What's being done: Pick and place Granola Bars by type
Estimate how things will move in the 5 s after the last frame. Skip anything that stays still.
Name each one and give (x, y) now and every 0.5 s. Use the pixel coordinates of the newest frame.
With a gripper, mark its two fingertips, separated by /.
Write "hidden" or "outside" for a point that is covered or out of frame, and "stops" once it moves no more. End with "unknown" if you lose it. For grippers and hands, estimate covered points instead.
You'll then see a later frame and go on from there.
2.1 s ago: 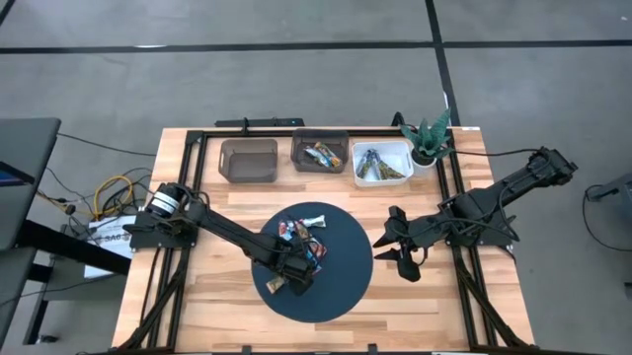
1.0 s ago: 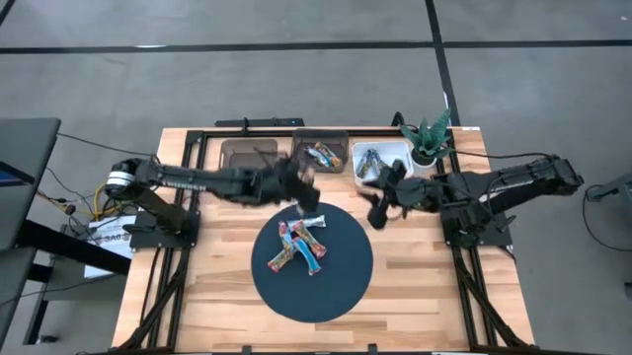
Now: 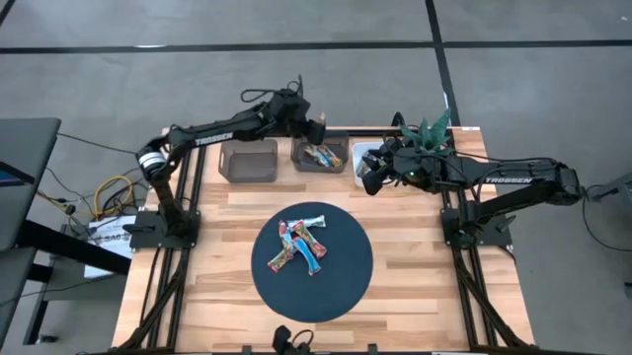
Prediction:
tan and silver granola bar: (317, 134) (316, 151) (324, 153) stops
white and blue granola bar: (307, 223) (307, 223) (307, 223) (307, 223) (307, 223) (307, 223) (307, 223) (306, 223) (311, 217) (314, 188) (318, 159)
robot's left gripper: (320, 129)/(322, 130) (318, 136)/(324, 138) (326, 163)/(329, 167) (307, 200)/(308, 206) (311, 212)/(312, 221) (309, 215)/(310, 224) (309, 218)/(310, 227) (308, 221)/(309, 229) (315, 218)/(315, 221) (331, 186)/(332, 188) (321, 135)/(322, 137)
robot's right gripper: (363, 158)/(368, 152) (362, 159)/(368, 153) (359, 167)/(364, 160) (358, 172)/(363, 165) (358, 178)/(362, 171) (357, 194)/(359, 187) (358, 206)/(359, 199) (359, 209)/(360, 202) (359, 209)/(360, 202) (358, 199)/(360, 192) (357, 176)/(361, 169)

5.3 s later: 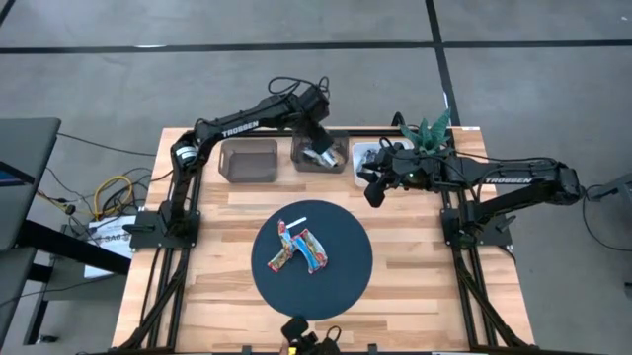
robot's left gripper: (317, 129)/(321, 134) (318, 155)/(322, 160) (309, 182)/(311, 186) (288, 211)/(291, 213) (275, 225)/(286, 228) (277, 235)/(290, 236) (283, 242)/(295, 242) (288, 242)/(291, 242) (289, 213)/(291, 213) (246, 163)/(248, 163) (238, 154)/(245, 154)
robot's right gripper: (358, 173)/(362, 166) (357, 176)/(361, 169) (356, 203)/(359, 195) (360, 212)/(362, 204) (360, 212)/(362, 204) (360, 212)/(362, 204) (360, 212)/(362, 204) (360, 212)/(362, 204) (353, 207)/(355, 198) (351, 196)/(353, 188) (351, 191)/(354, 183)

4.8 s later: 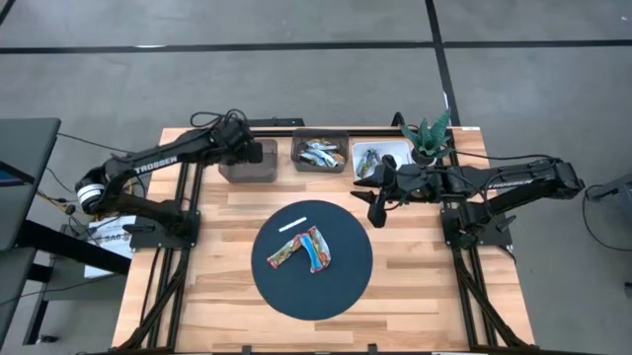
red and tan granola bar: (284, 251) (284, 251) (284, 251) (284, 251) (284, 251) (285, 252) (275, 229) (260, 196) (246, 163) (247, 159) (252, 162)
robot's left gripper: (239, 156)/(243, 155) (243, 155)/(254, 154) (277, 198)/(283, 201) (281, 240)/(287, 247) (286, 248)/(292, 256) (283, 247)/(289, 255) (288, 251)/(289, 252) (275, 216)/(276, 217) (244, 161)/(245, 161) (246, 154)/(246, 154) (245, 158)/(248, 158)
robot's right gripper: (351, 193)/(353, 185) (352, 185)/(355, 177) (352, 201)/(354, 193) (356, 212)/(357, 204) (358, 215)/(358, 207) (357, 215)/(358, 207) (357, 215)/(358, 207) (356, 213)/(357, 205) (351, 200)/(353, 192) (351, 173)/(355, 166) (351, 171)/(355, 164)

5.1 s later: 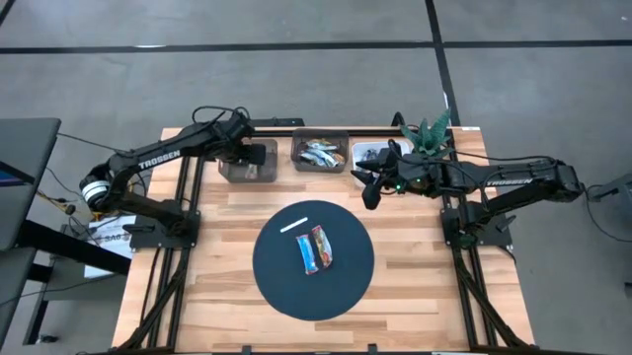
blue granola bar: (307, 254) (307, 254) (307, 254) (307, 254) (307, 254) (307, 255) (309, 256) (298, 237) (272, 186) (258, 156) (261, 158)
robot's left gripper: (243, 157)/(249, 158) (275, 171)/(280, 173) (285, 220)/(292, 221) (299, 254)/(308, 255) (300, 256)/(309, 257) (302, 254)/(311, 255) (308, 257)/(310, 257) (301, 244)/(301, 244) (266, 182)/(267, 182) (246, 154)/(247, 153) (248, 157)/(254, 157)
robot's right gripper: (351, 171)/(355, 164) (351, 179)/(354, 172) (358, 209)/(360, 200) (367, 228)/(366, 220) (368, 229)/(367, 220) (369, 228)/(368, 220) (368, 227)/(368, 218) (363, 222)/(363, 213) (349, 194)/(351, 185) (347, 177)/(350, 169) (347, 173)/(351, 165)

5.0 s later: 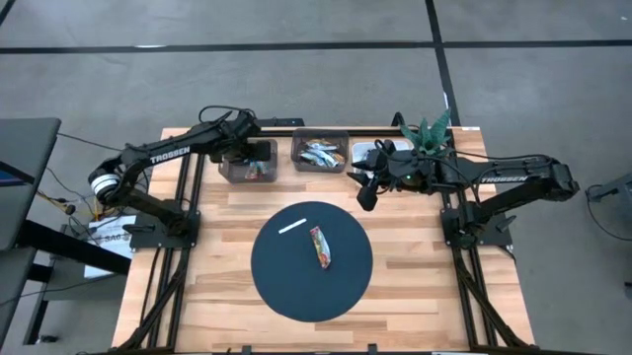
robot's left gripper: (248, 157)/(254, 157) (271, 169)/(277, 169) (299, 213)/(304, 213) (316, 245)/(321, 245) (313, 243)/(319, 243) (317, 240)/(323, 240) (318, 246)/(324, 245) (316, 248)/(322, 248) (321, 247)/(330, 247) stops
robot's right gripper: (347, 173)/(351, 165) (347, 178)/(350, 170) (351, 199)/(352, 191) (356, 210)/(358, 202) (364, 208)/(365, 200) (369, 206)/(370, 198) stops

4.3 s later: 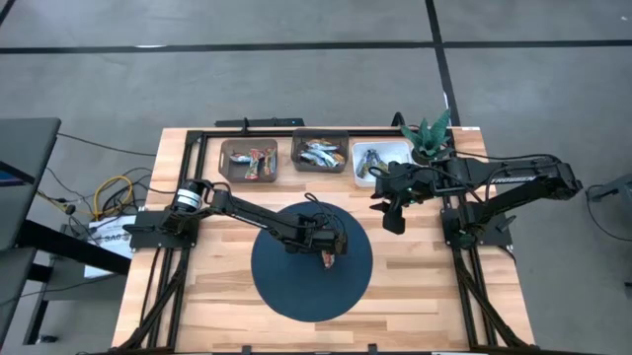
red and orange granola bar: (326, 248) (326, 247) (326, 247) (322, 232) (288, 181) (271, 163) (261, 158) (261, 162) (261, 162) (261, 162) hidden
robot's left gripper: (320, 247)/(332, 247) (322, 250)/(331, 250) (324, 249)/(327, 249) (322, 238)/(323, 238) (286, 187)/(287, 187) (253, 151)/(255, 151) (244, 147)/(252, 150) (249, 152)/(259, 155) (263, 154)/(274, 157) (274, 147)/(284, 151) (278, 159)/(288, 164)
robot's right gripper: (370, 207)/(371, 199) (371, 207)/(371, 199) (370, 207)/(371, 199) (366, 206)/(367, 197) (358, 189)/(359, 180) (355, 176)/(357, 168) (355, 173)/(358, 164) (377, 197)/(375, 189) (400, 196)/(399, 189) (401, 206)/(400, 198) (396, 215)/(395, 207)

